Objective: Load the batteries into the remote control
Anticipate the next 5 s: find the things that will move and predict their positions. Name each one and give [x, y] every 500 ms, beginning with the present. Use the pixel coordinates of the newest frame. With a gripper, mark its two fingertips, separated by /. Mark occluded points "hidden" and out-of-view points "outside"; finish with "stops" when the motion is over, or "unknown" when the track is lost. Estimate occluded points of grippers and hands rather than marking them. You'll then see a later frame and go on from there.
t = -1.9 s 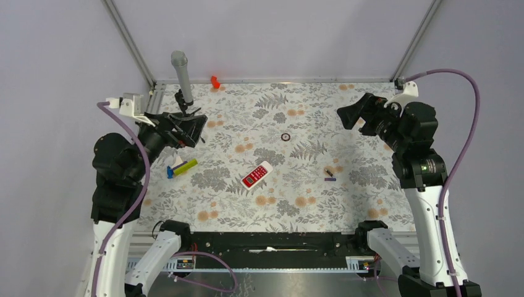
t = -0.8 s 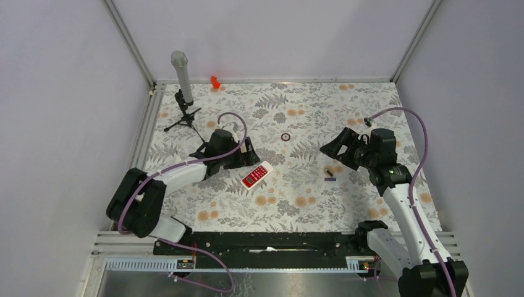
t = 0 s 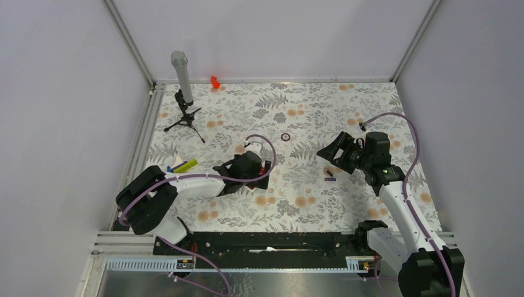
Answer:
red and white remote control: [257, 175] [262, 177] [272, 175] [281, 173] [273, 171] [270, 172] [279, 212] [285, 241] [286, 247] stops
robot's left gripper: [247, 175]/[267, 180] [253, 176]/[264, 180] [269, 174]/[278, 179] [278, 174]/[283, 175] [272, 173]/[273, 171] [270, 175]/[270, 173] [270, 167]/[268, 163] [240, 148]/[257, 144] [217, 150]/[237, 144] [206, 150]/[227, 141] [204, 150]/[225, 141]
robot's right gripper: [318, 153]/[331, 161] [317, 153]/[330, 161] [309, 151]/[319, 156] [295, 149]/[301, 139] [280, 169]/[275, 149] [280, 174]/[275, 164] [276, 167]/[276, 167] [275, 156]/[281, 151] [276, 209]/[292, 197] [274, 243]/[288, 224] [277, 249]/[286, 236]

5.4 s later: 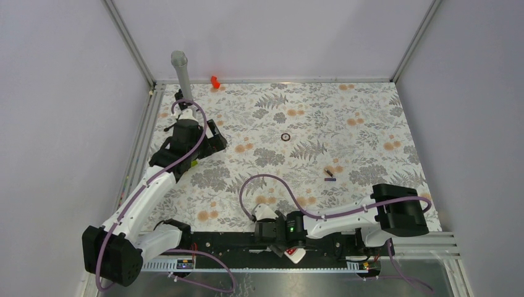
red and white remote control: [286, 247] [280, 219] [274, 191] [268, 185] [261, 179] [255, 173] [249, 170] [248, 166] stops
robot's left gripper: [204, 150]/[225, 141] [204, 150]/[225, 141] [203, 151]/[224, 142] [203, 153]/[224, 144] [215, 159]/[234, 151] [242, 164]/[255, 154] [249, 161]/[251, 160] [246, 157]/[248, 154] [243, 162]/[245, 160] [243, 163]/[245, 161] [237, 169]/[252, 150]
robot's right gripper: [277, 246]/[287, 233] [272, 200]/[284, 192] [265, 192]/[284, 181] [273, 196]/[288, 187] [266, 191]/[277, 185] [250, 179]/[260, 172] [245, 174]/[256, 168] [244, 182]/[257, 163] [245, 177]/[254, 161] [248, 171]/[253, 165] [248, 170]/[251, 166]

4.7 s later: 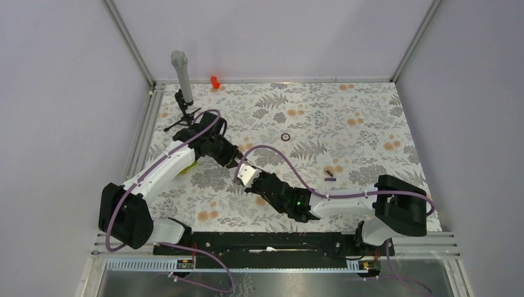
red and white remote control: [245, 167] [251, 160] [261, 146] [248, 144] [246, 144] [246, 144] [246, 144] [246, 144] [246, 142] [249, 144] [250, 142]
robot's left gripper: [243, 163]/[245, 160] [231, 159]/[245, 143] [236, 143]/[249, 139] [247, 143]/[250, 141] [249, 139]/[249, 139] [250, 136]/[250, 136] stops
robot's right gripper: [249, 170]/[252, 166] [253, 164]/[256, 161] [260, 152]/[263, 151] [250, 146]/[252, 146] [247, 148]/[250, 150] [253, 152]/[256, 152] [255, 154]/[256, 154] [256, 156]/[257, 155] [251, 151]/[252, 151] [254, 154]/[254, 154] [254, 156]/[254, 155]

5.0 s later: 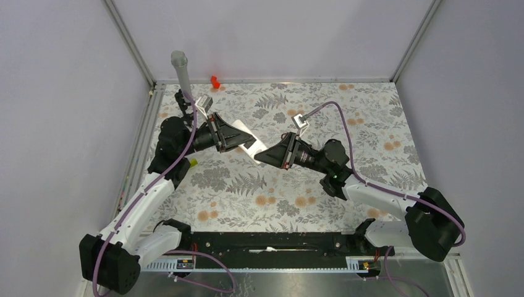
red and white remote control: [251, 142] [245, 136] [244, 135] [245, 137] [246, 134] [246, 131] [247, 130] [243, 133] [232, 136] stops
white battery cover: [260, 153] [255, 147] [256, 146] [258, 148] [259, 144] [260, 140] [262, 140] [267, 146] [274, 159] [287, 179] [287, 180]
robot's left gripper: [252, 137]/[252, 135] [247, 132]/[247, 131] [245, 129]/[246, 129] [245, 131]/[246, 130] [248, 129]/[248, 128] [246, 122]/[246, 120] [245, 123]/[246, 122] [243, 128]/[244, 127] [232, 133]/[234, 132] stops
robot's right gripper: [254, 156]/[254, 155] [249, 149]/[248, 149] [251, 144]/[251, 145] [253, 148]/[253, 147] [256, 146]/[255, 146] [256, 136]/[259, 140] [260, 139]/[262, 141] [262, 143]/[263, 144] [275, 166]/[276, 166] [283, 179]/[284, 179] [289, 173]/[303, 176]

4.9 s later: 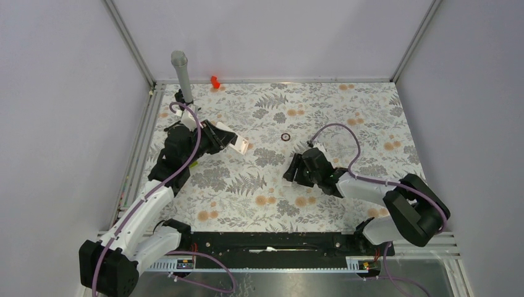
red and white remote control: [230, 137] [244, 141] [247, 148] [249, 149] [249, 149] [248, 146] [245, 135] [243, 124] [243, 120] stops
black battery: hidden hidden [329, 172] [329, 172] [330, 172] [329, 167] [310, 143] [282, 123] [266, 120] [257, 118] [255, 117]
robot's left gripper: [232, 135]/[234, 134] [246, 138]/[248, 138] [251, 146]/[252, 147] [252, 145]/[253, 147] [252, 145]/[253, 146] [252, 144]/[253, 145] [248, 130]/[249, 130] [241, 115]/[242, 114] [244, 112]/[244, 110] stops
robot's right gripper: [284, 175]/[297, 178] [298, 163]/[314, 162] [317, 167]/[329, 165] [323, 168]/[333, 167] [326, 171]/[333, 170] [329, 169]/[330, 168] [321, 137]/[322, 138] [284, 109]/[285, 110] [263, 109]/[264, 109] [257, 109]/[258, 109] [257, 110]/[258, 110]

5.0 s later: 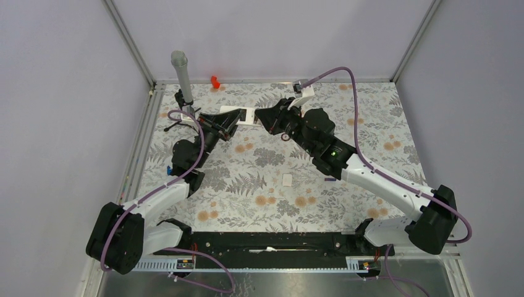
robot's right gripper: [257, 110]/[258, 110] [255, 107]/[258, 107] [254, 108]/[257, 108] [257, 107]/[260, 108] [256, 106]/[263, 107] [251, 112]/[268, 113] [249, 113]/[258, 114] [249, 114]/[256, 115] [244, 112]/[259, 114] [245, 109]/[259, 111] [256, 104]/[265, 111]

